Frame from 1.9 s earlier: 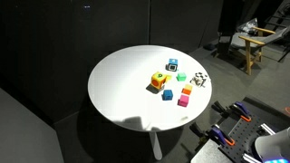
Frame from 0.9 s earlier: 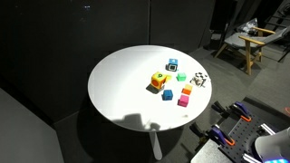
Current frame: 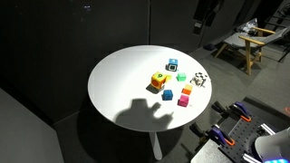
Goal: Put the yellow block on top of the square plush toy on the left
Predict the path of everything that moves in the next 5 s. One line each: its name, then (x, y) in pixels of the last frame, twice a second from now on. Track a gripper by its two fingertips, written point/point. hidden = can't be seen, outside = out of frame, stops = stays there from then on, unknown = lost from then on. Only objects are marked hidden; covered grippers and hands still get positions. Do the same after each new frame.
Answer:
robot gripper: (196, 34)/(208, 26) (193, 35)/(207, 29) (186, 37)/(198, 31) (181, 42)/(194, 37) (178, 46)/(191, 42) (178, 48)/(190, 44) (178, 48)/(190, 44) (177, 51)/(190, 48) (176, 54)/(189, 51) (179, 58)/(193, 56) (181, 61)/(194, 60)

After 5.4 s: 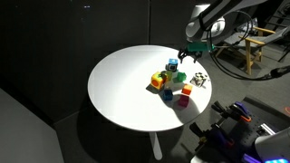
yellow block: (168, 77) (168, 77) (168, 77) (168, 77) (168, 77) (168, 77) (168, 77) (168, 77) (168, 76) (169, 74) (170, 69)
robot gripper: (181, 63)/(194, 62) (174, 62)/(188, 63) (168, 62)/(181, 63) (165, 65)/(178, 66) (164, 67)/(177, 69) (164, 70)/(176, 71) (163, 72)/(176, 73) (164, 73)/(175, 74) (165, 73)/(174, 74) (166, 71)/(173, 72) (167, 67)/(173, 67)

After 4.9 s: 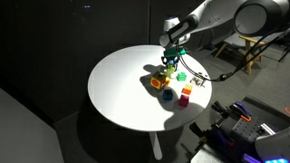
yellow block: (170, 70) (169, 65) (169, 60) (169, 58) (168, 59) (165, 63) (164, 66) (164, 69) (163, 70) stops
robot gripper: (167, 67)/(174, 67) (166, 61)/(173, 61) (166, 58)/(173, 57) (166, 56)/(172, 54) (165, 58)/(171, 55) (163, 62)/(168, 58) (162, 66)/(167, 61) (161, 68)/(166, 64) (161, 70)/(165, 65) stops

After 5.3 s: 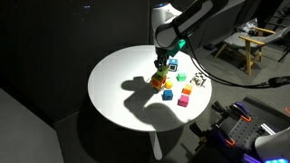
robot gripper: (160, 71)/(165, 66) (160, 72)/(164, 67) (159, 73)/(164, 68) (159, 72)/(165, 66) (158, 71)/(166, 63) (157, 67)/(166, 60) (162, 63)/(172, 57) (172, 62)/(183, 56) (182, 61)/(194, 55) (189, 59)/(202, 54) (192, 60)/(204, 54)

